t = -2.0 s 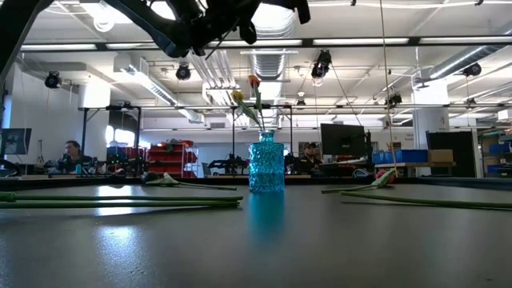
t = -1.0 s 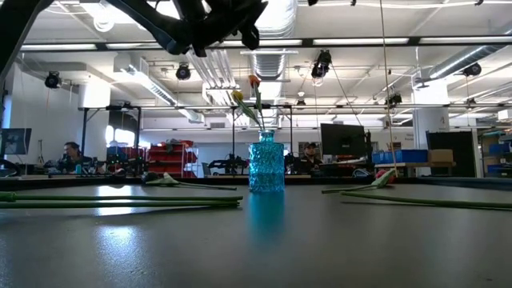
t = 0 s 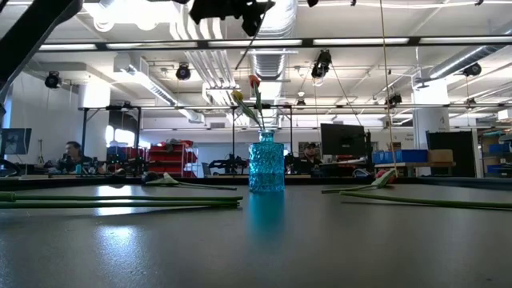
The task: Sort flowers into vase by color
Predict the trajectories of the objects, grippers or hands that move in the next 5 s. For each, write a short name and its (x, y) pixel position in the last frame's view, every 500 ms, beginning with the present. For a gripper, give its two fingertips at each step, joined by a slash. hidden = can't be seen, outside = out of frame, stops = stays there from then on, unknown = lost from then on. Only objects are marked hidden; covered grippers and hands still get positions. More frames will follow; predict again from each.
yellow tulip with large bloom: (265, 10) (265, 10) (263, 9) (260, 8) (258, 6) (219, 3) (194, 2) (219, 23) (244, 44) (261, 66) (266, 74)
robot's left gripper: outside outside outside outside outside outside outside (219, 17)/(219, 17) (248, 43)/(248, 43) (265, 63)/(265, 63) (270, 68)/(270, 68)

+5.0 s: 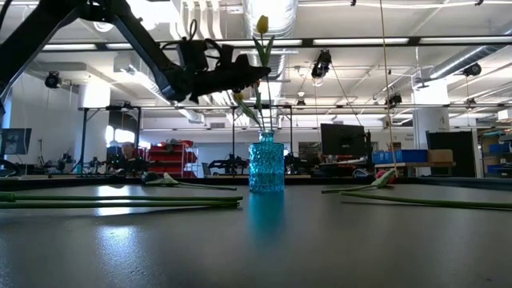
yellow tulip with large bloom: (266, 74) (268, 83) (269, 92) (270, 102) (270, 107) (273, 108) stops
robot's left gripper: (270, 68)/(270, 68) (272, 79)/(272, 79) (273, 89)/(273, 88) (273, 99)/(273, 98) (271, 99)/(273, 97) (265, 104)/(267, 102) (256, 100)/(258, 98) (243, 75)/(245, 72) (205, 45)/(205, 45) (157, 25)/(157, 25) (135, 15)/(135, 15)
robot's right gripper: outside outside outside outside outside outside outside outside outside outside (175, 6)/(178, 16)

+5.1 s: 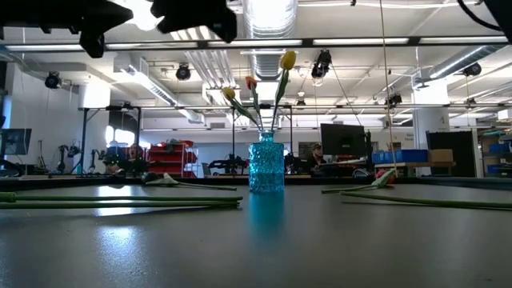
orange-red tulip: (88, 198) (88, 198) (88, 198) (88, 198) (93, 199) (112, 100) (166, 51) (182, 22) (216, 5) (243, 1) (246, 0)
long green flower stem: (112, 205) (112, 205) (112, 205) (112, 205) (114, 205) (124, 210) stops
robot's left gripper: (134, 16)/(134, 16) (134, 23)/(134, 23) (134, 27)/(134, 27) (134, 29)/(134, 29) (133, 27)/(133, 27) (131, 3)/(131, 3) outside outside outside outside outside
robot's right gripper: (161, 17)/(166, 29) (79, 76)/(95, 95) (75, 157)/(88, 165) (95, 184)/(104, 187) (109, 196)/(110, 196) (145, 95)/(145, 95) (185, 53)/(185, 53) (196, 26)/(196, 26) (217, 4)/(217, 4) outside outside

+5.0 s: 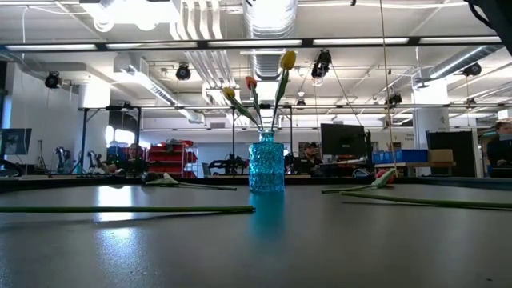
orange-red tulip: (246, 0) hidden hidden (223, 0) (227, 0) (252, 1) (282, 1) (290, 22) (283, 55) (276, 82) (270, 94)
robot's right gripper: outside outside outside outside outside outside outside (294, 11)/(294, 11) (293, 50)/(293, 50) (273, 72)/(273, 72) (267, 82)/(267, 82)

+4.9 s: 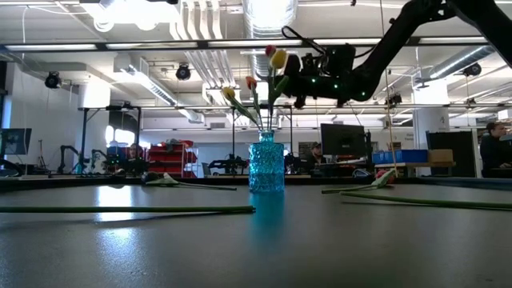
orange-red tulip: (270, 93) (266, 101) (265, 106) (264, 112) (263, 116) stops
red tulip: (366, 183) (366, 183) (366, 183) (366, 183) (366, 183) (366, 183) (366, 183) (366, 183) (366, 183) (357, 164) (322, 67)
robot's left gripper: outside outside outside outside outside outside (178, 1)/(178, 1) (170, 11)/(170, 11) (170, 18)/(170, 18) (159, 17)/(159, 17) (156, 13)/(156, 13)
robot's right gripper: (268, 80)/(268, 80) (264, 87)/(264, 87) (259, 86)/(259, 87) (257, 84)/(260, 88) (271, 69)/(273, 72) (301, 47)/(301, 47) (342, 80)/(343, 81) (382, 136)/(393, 138) (372, 175)/(389, 176) (374, 183)/(375, 183) (330, 83)/(330, 83)

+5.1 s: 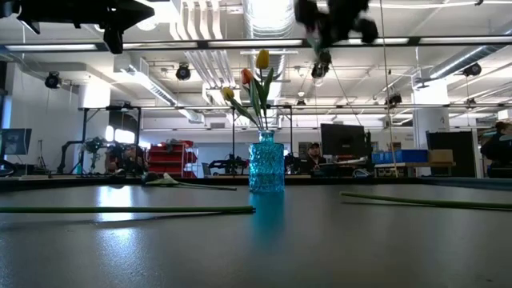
red tulip: (315, 48) (257, 20) (237, 46) (236, 64) (242, 75) (249, 79) (251, 89) (260, 120) stops
robot's left gripper: (155, 12)/(155, 12) (154, 10)/(154, 10) (144, 4)/(144, 4) (135, 3)/(135, 3) (134, 7)/(134, 7) (134, 7)/(134, 7) (134, 7)/(134, 7) (132, 4)/(132, 4) outside outside (143, 38)/(143, 38)
robot's right gripper: (317, 52)/(317, 52) (251, 7)/(251, 7) (233, 43)/(234, 43) (233, 59)/(233, 59) (240, 68)/(240, 68) (251, 72)/(252, 72) (245, 66)/(252, 65) (229, 36)/(239, 40) (192, 4)/(201, 10) (191, 13)/(201, 20) outside

